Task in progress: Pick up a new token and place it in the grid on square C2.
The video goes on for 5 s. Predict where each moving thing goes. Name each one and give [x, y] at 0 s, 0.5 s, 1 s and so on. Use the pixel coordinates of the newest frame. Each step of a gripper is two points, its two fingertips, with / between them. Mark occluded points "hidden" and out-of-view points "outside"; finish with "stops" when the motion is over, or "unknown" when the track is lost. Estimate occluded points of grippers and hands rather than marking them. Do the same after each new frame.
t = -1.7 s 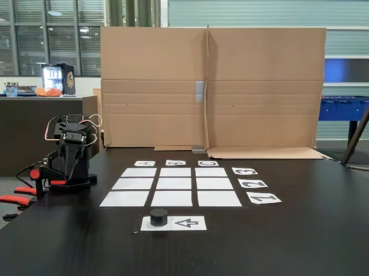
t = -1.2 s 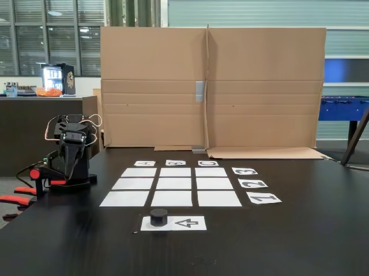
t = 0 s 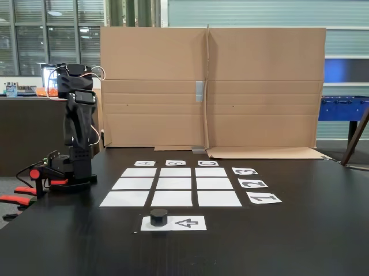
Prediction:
gripper: [82, 149]/[85, 143] [88, 158]/[103, 144] [100, 166]/[123, 160] [111, 177]/[139, 175] [126, 191]/[158, 191] [143, 193]/[179, 195] [149, 198]/[185, 202] [149, 206]/[185, 212] [147, 211]/[183, 219] [149, 218]/[160, 220] [149, 217]/[159, 219]

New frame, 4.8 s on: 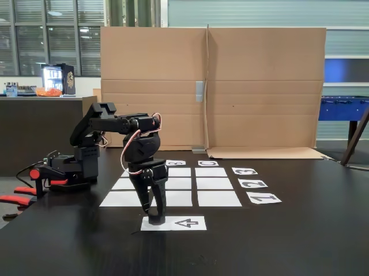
black cylindrical token: [157, 216] [153, 213] [154, 190] [161, 173] [171, 162] [182, 161] [190, 164] [202, 165] [209, 171] stops
gripper: [149, 217]/[159, 219] [146, 216]/[155, 218] [146, 192]/[156, 192] [154, 173]/[164, 171] [164, 163]/[174, 161] [176, 161]/[186, 159] [184, 167]/[194, 165] [197, 167]/[207, 165] [203, 172]/[213, 170] stops

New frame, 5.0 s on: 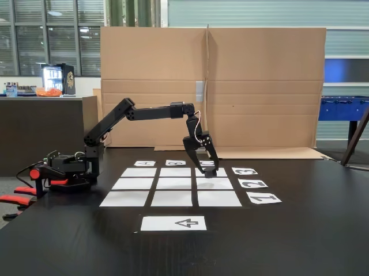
black cylindrical token: [210, 172] [209, 176] [208, 179] stops
gripper: [205, 174]/[215, 172] [204, 174]/[227, 169] [206, 150]/[233, 138] [189, 112]/[216, 86] [141, 85]/[160, 44] [92, 86]/[97, 59] [75, 115]/[77, 105] [75, 141]/[75, 141] [74, 159]/[74, 159] [74, 173]/[74, 173] [74, 172]/[74, 172]

